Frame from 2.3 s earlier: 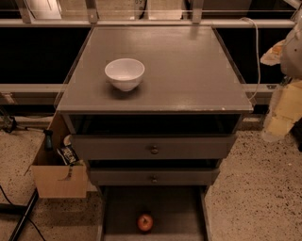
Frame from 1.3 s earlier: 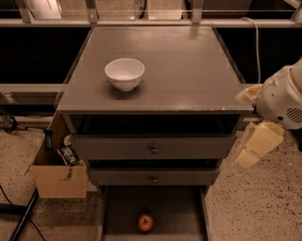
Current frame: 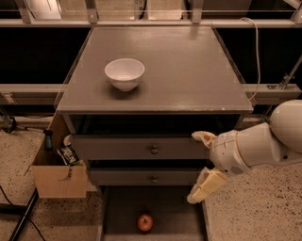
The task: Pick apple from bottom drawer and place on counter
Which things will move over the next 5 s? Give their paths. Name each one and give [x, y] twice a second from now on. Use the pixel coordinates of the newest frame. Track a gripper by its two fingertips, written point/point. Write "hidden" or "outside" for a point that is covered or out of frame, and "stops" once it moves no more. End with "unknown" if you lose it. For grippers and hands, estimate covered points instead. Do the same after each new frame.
white gripper with yellow fingers: [193, 135]/[190, 201] [185, 141]/[182, 206] [176, 147]/[174, 212] [178, 167]/[171, 228] [181, 189]/[173, 239] [177, 196]/[171, 239] [172, 199]/[168, 239] [165, 197]/[159, 239] [161, 197]/[152, 239] [159, 196]/[147, 238] [157, 197]/[144, 235]

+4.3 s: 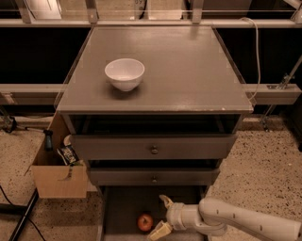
white gripper with yellow fingers: [160, 196]/[148, 239] [157, 197]/[145, 236] [155, 197]/[142, 234] [152, 197]/[140, 233] [151, 198]/[139, 234] [150, 199]/[140, 235] [150, 203]/[142, 238] [150, 208]/[143, 239] [148, 212]/[142, 237] [147, 213]/[141, 235] [146, 215]/[141, 234]

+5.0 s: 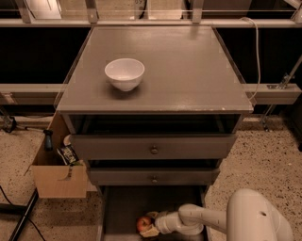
red apple: [144, 225] [147, 224] [150, 223] [159, 222] [168, 218] [178, 213] [190, 201] [199, 190] [199, 188] [205, 182] [212, 173]
white gripper with yellow fingers: [146, 215]/[141, 234] [148, 214]/[143, 233] [151, 214]/[146, 233] [160, 212]/[155, 232] [169, 207]/[164, 229] [178, 202]/[174, 225] [190, 189]/[185, 213] [200, 178]/[193, 202] [200, 177]/[193, 201] [205, 168]/[199, 196] [211, 157]/[206, 189]

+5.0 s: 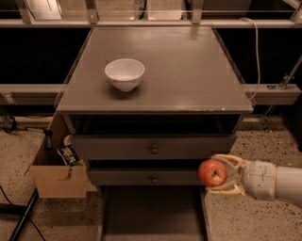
red apple: [212, 173] [211, 154] [211, 135] [208, 114] [202, 89] [191, 71] [186, 65] [183, 64] [184, 70] [186, 76] [186, 78]
white gripper with yellow fingers: [211, 157]/[206, 189] [210, 137]/[205, 171] [209, 118]/[203, 153] [207, 96]/[201, 132] [202, 71]/[195, 106] [192, 55]/[184, 87] [188, 51]/[179, 80] [186, 50]/[176, 77] [187, 57]/[178, 83] [188, 64]/[179, 88] [189, 66]/[180, 90]

